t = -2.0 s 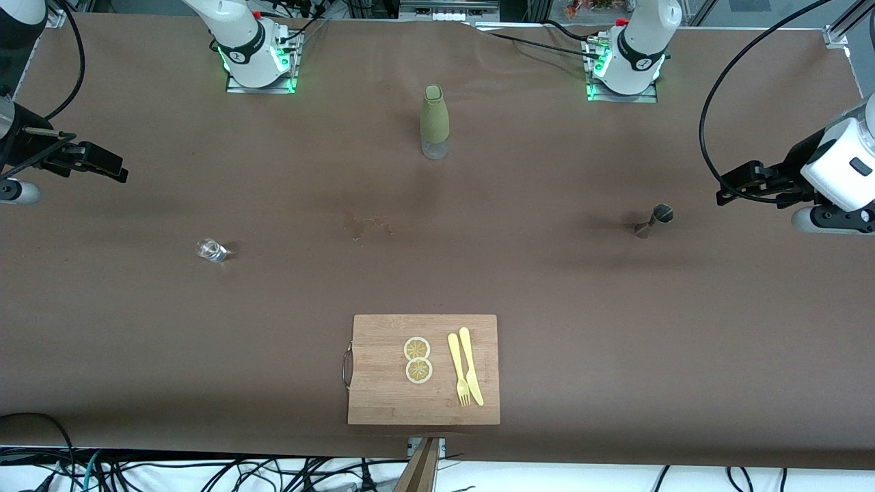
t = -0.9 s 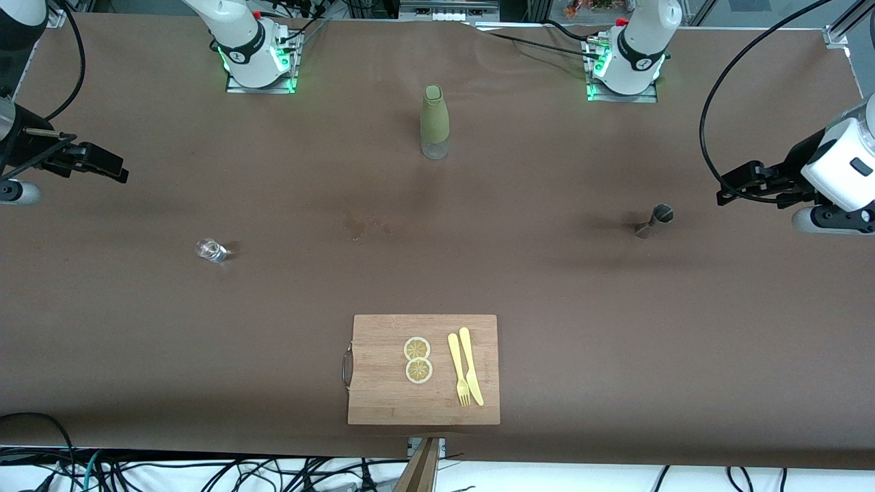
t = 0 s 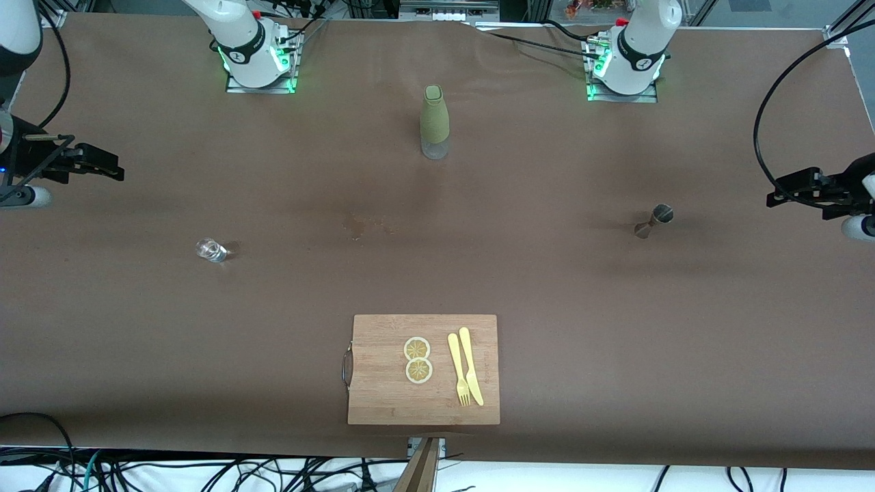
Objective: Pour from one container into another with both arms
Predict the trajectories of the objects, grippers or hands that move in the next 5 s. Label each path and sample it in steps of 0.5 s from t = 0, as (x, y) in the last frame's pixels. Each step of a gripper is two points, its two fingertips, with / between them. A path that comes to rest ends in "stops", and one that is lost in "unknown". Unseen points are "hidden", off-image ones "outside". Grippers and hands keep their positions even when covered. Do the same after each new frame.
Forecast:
robot's left gripper: (769, 201)/(821, 212) (771, 191)/(803, 222) (754, 185)/(767, 226) (728, 187)/(728, 228) (711, 181)/(705, 219) (698, 186)/(693, 222) (675, 194)/(676, 228) (661, 200)/(664, 233) (646, 203)/(648, 237) stops
robot's right gripper: (68, 179)/(119, 176) (65, 195)/(107, 173) (94, 225)/(118, 192) (134, 251)/(147, 214) (168, 264)/(179, 229) (201, 269)/(210, 235) (213, 269)/(221, 236) (221, 269)/(230, 237) (225, 269)/(232, 239) (230, 263)/(234, 246) (231, 261)/(233, 250)

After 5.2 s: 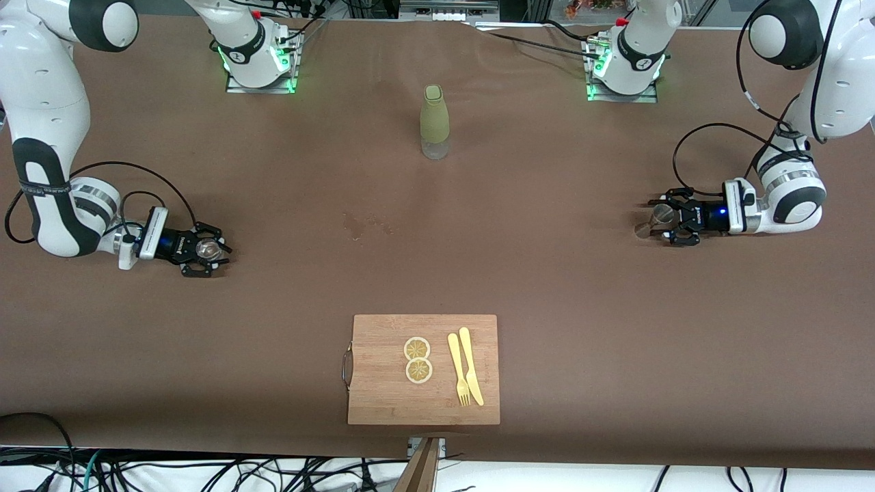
small clear glass: (211, 250) (213, 253) (215, 256) (217, 259) (227, 257) (257, 250) (287, 243) (336, 223) (377, 212) (387, 207) (386, 202)
metal jigger: (654, 221) (654, 221) (653, 217) (648, 214) (624, 216) (569, 223) (514, 231) (472, 227) (435, 215) (419, 210) (412, 212)
robot's left gripper: (649, 205)/(651, 232) (648, 206)/(650, 230) (646, 209)/(648, 227) (645, 213)/(645, 221) (620, 212)/(620, 219) (557, 222)/(556, 230) (510, 230)/(509, 238) (469, 227)/(468, 235) (432, 213)/(431, 220) (414, 208)/(414, 216) (407, 209)/(407, 217)
robot's right gripper: (232, 262)/(234, 251) (235, 264)/(238, 256) (237, 268)/(239, 259) (244, 270)/(246, 261) (245, 271)/(247, 261) (274, 265)/(275, 255) (312, 253)/(313, 243) (362, 232)/(363, 221) (402, 221)/(403, 211) (411, 219)/(412, 209) (408, 214)/(408, 204)

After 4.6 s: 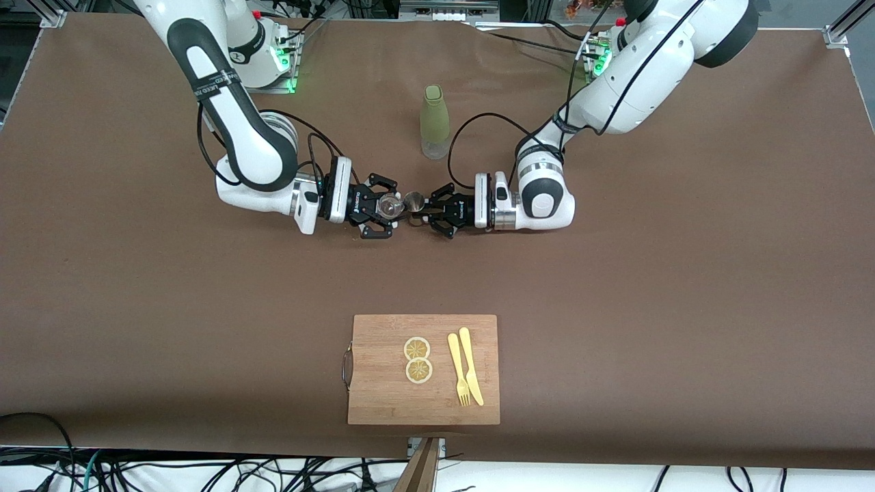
robot's right gripper: (412, 218)/(413, 208) (405, 210)/(405, 201) (397, 206)/(398, 197) (399, 207)/(400, 198) (399, 207)/(400, 200) (398, 209)/(399, 202) (398, 211)/(398, 204) (400, 211)/(401, 204) (400, 212)/(401, 204) (401, 211)/(402, 203) (400, 205)/(400, 197)

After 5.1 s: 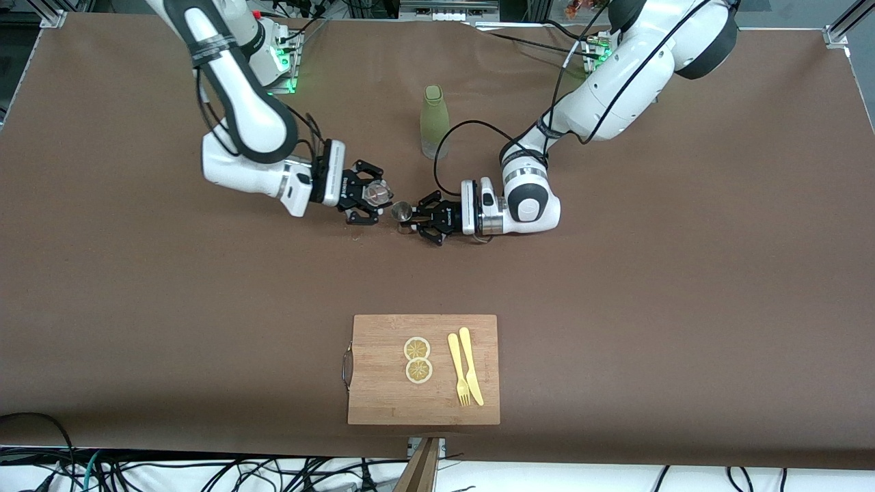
small clear glass: (377, 193) (333, 204) (264, 213) (217, 217) (206, 225) (213, 229) (213, 238) (219, 242) stops
metal jigger: (403, 219) (408, 225) (422, 228) (444, 227) (498, 221) (551, 218) (600, 213) (643, 208) (648, 210) (654, 212) (658, 212)
robot's left gripper: (400, 217)/(400, 225) (405, 222)/(405, 230) (418, 226)/(418, 234) (441, 226)/(440, 234) (493, 220)/(492, 227) (549, 215)/(548, 222) (598, 211)/(596, 219) (639, 205)/(637, 213) (654, 202)/(653, 209) (655, 209)/(654, 217) (652, 211)/(651, 219)
robot's right gripper: (397, 205)/(397, 197) (359, 213)/(360, 205) (290, 223)/(291, 215) (243, 224)/(244, 216) (228, 234)/(229, 226) (236, 236)/(237, 228) (236, 245)/(237, 238) (240, 252)/(242, 239) (233, 261)/(237, 230) (218, 262)/(224, 229) (180, 254)/(188, 221)

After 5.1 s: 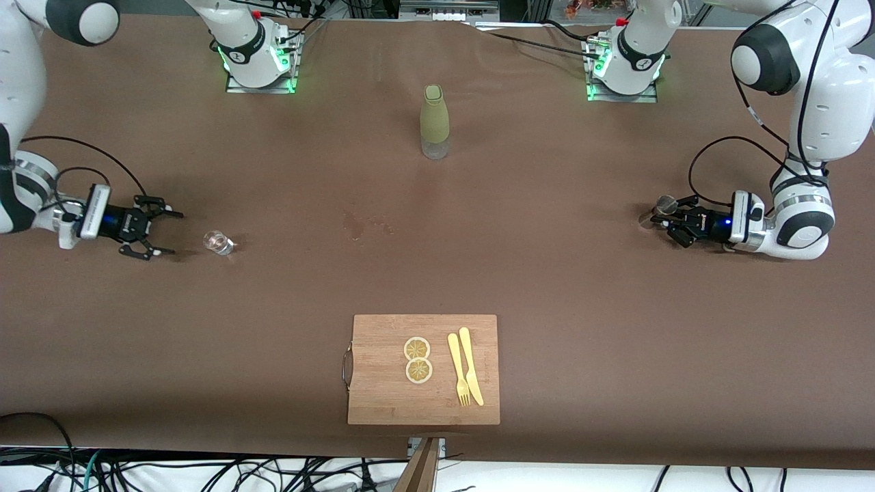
robot's left gripper: (652, 211)/(651, 218) (652, 210)/(650, 220) (659, 200)/(654, 231) (693, 204)/(682, 237) (726, 198)/(713, 239) (711, 188)/(711, 231) (711, 223)/(730, 267) (728, 216)/(772, 241) (737, 171)/(790, 181) (737, 176)/(794, 183) (729, 180)/(785, 187)
robot's right gripper: (174, 250)/(182, 216) (148, 228)/(155, 193) (128, 218)/(137, 187) (106, 208)/(126, 186) (91, 203)/(126, 191) (123, 200)/(169, 203) (80, 183)/(130, 191) stops

